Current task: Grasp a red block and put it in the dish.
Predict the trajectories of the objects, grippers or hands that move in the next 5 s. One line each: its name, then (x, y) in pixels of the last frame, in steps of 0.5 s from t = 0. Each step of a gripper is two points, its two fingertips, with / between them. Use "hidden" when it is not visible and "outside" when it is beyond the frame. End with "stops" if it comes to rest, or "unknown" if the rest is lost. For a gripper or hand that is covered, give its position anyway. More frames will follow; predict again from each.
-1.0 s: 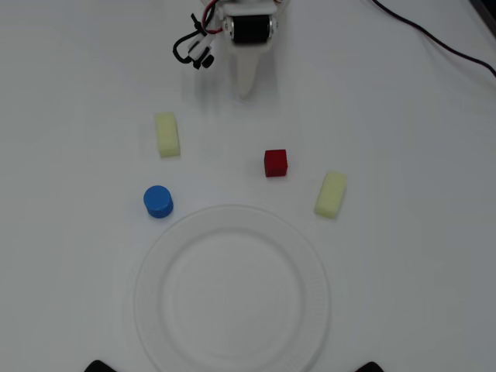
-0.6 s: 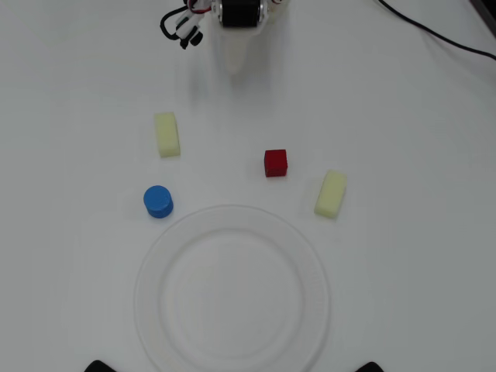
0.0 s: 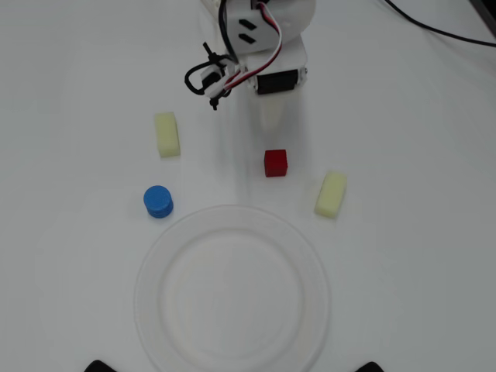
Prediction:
red block: (276, 163) (276, 163) (272, 161) (262, 178) (246, 215) (238, 242) (231, 269) (221, 267) stops
white robot gripper: (270, 132)/(259, 121) (288, 175)/(266, 153) (290, 173)/(266, 160) (281, 190)/(257, 177) (263, 227)/(240, 214) (251, 255)/(232, 240) (240, 283)/(224, 266) (242, 280)/(220, 253) (252, 225)/(233, 195) (265, 146)/(245, 124) (263, 102)/(245, 81)

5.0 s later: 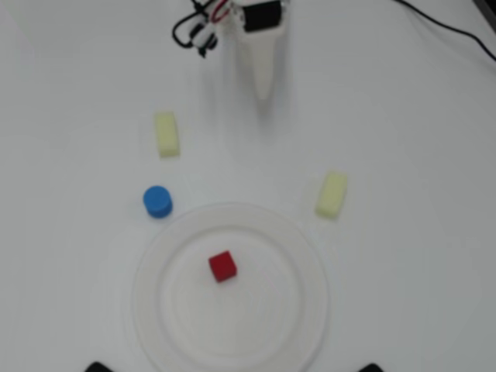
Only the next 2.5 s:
white robot gripper: (263, 102)/(245, 81) (255, 116)/(239, 96) (241, 97)/(239, 94) stops

